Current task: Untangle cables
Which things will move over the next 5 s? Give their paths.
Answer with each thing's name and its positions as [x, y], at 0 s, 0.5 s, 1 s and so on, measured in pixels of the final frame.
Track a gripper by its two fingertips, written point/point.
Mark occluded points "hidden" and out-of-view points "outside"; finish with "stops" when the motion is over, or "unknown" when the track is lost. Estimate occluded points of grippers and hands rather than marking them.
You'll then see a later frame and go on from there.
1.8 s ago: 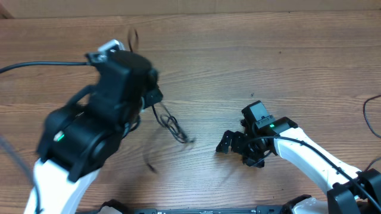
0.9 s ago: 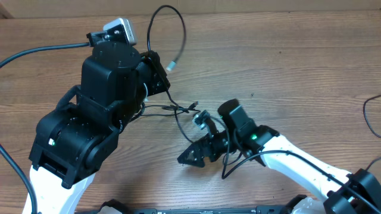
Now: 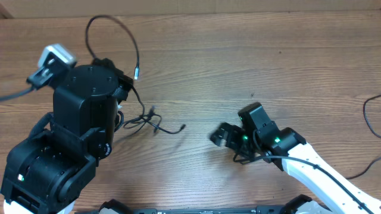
black cable with silver plug: [131, 86] [137, 73] [139, 70] [145, 63] [151, 57] [162, 60] [165, 61] [122, 89] [113, 110] [146, 115] [164, 128]
thin black cable: [143, 122] [149, 123] [145, 112] [152, 106] [159, 100] [166, 113] [174, 113] [214, 119] [253, 120] [271, 124] [296, 125]
robot's left gripper: [107, 63]/[107, 63] [98, 47]/[98, 47] [102, 46]/[102, 46] [110, 36]/[110, 36] [118, 33]/[118, 33] [129, 32]/[128, 32] [127, 31]/[127, 31] [10, 63]/[10, 63] outside outside outside
robot's right gripper: [206, 137]/[229, 146] [166, 160]/[188, 160] [144, 142]/[167, 135] [137, 139]/[160, 129] [141, 139]/[166, 129] [139, 140]/[162, 128] [162, 142]/[162, 142] [253, 129]/[253, 129] [300, 127]/[300, 127] [318, 131]/[318, 131] [341, 137]/[341, 137]

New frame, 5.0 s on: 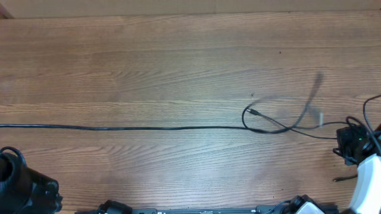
black cable with silver plug: [164, 128] [128, 160] [136, 150] [157, 146] [172, 148] [178, 151] [185, 155] stops
thin black cable: [296, 125] [282, 136] [280, 128] [293, 126] [310, 112] [323, 89] [336, 67] [339, 71] [341, 76] [345, 80] [345, 80]
robot's left gripper: outside outside [39, 48]/[39, 48] [161, 66]/[161, 66] [184, 85]/[184, 85] [173, 86]/[174, 86] [173, 86]/[173, 86] [172, 85]/[172, 85] [171, 85]/[171, 85] [170, 87]/[171, 87] [172, 90]/[172, 90]
robot's right gripper: [341, 137]/[341, 137] [332, 136]/[332, 136] [318, 122]/[318, 122] [336, 89]/[336, 89] [373, 50]/[374, 49] outside outside outside [357, 37]/outside outside outside

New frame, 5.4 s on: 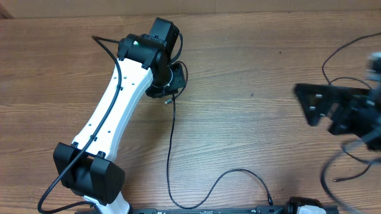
black cable with silver plug: [186, 156] [187, 157] [188, 158] [192, 163] [240, 147] [289, 123] [303, 81] [301, 41] [301, 53] [296, 64] [293, 73]
robot's left gripper: [174, 91]/[175, 91] [169, 91]/[170, 90] [164, 92]/[165, 92] [159, 96]/[164, 92] [145, 102]/[172, 86] stops
robot's right gripper: [293, 89]/[326, 90] [226, 120]/[238, 110] [172, 147]/[195, 136] [182, 145]/[182, 145] [240, 107]/[240, 107] [323, 74]/[323, 74] [356, 4]/[356, 4] outside outside [291, 34]/[310, 40] [293, 40]/[320, 50]

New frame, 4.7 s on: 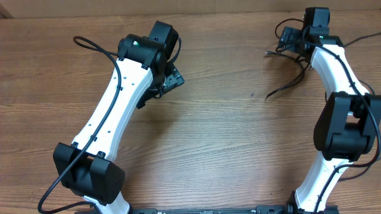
black cable with silver plug: [295, 68] [294, 75] [299, 82] stops
robot's right gripper: [285, 39]/[312, 47] [317, 27]/[348, 42] [317, 18]/[351, 36] outside [330, 42]/[361, 67] [325, 64]/[349, 78] [321, 66]/[322, 67] [318, 62]/[344, 74] [322, 71]/[337, 76] [294, 63]/[304, 66] [312, 68]/[341, 75]

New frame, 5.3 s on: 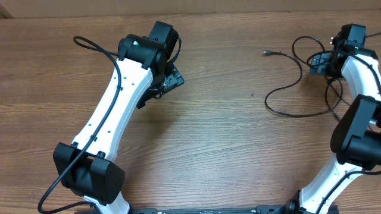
black cable with silver plug: [299, 84] [293, 80] [281, 69] [278, 67] stops
robot's right gripper: [317, 68]/[346, 73] [322, 83]/[328, 84] [289, 64]/[304, 65] [300, 32]/[333, 38] [290, 7]/[335, 4] [310, 72]/[358, 64] [327, 130]/[378, 120] [352, 167]/outside [363, 165]/outside [375, 167]/outside [328, 159]/[375, 165]

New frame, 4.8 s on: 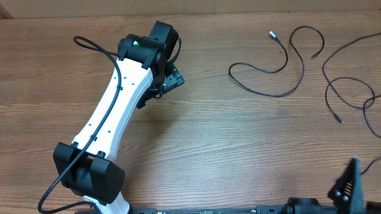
robot's right gripper: [355, 158]/outside [323, 160]/[369, 165] [336, 155]/outside [334, 119]/outside [301, 111]/[338, 114] [293, 114]/[327, 118] [289, 117]/[322, 121] [289, 117]/[322, 121] [289, 117]/[322, 121] [276, 119]/[309, 118] [277, 119]/[310, 119]

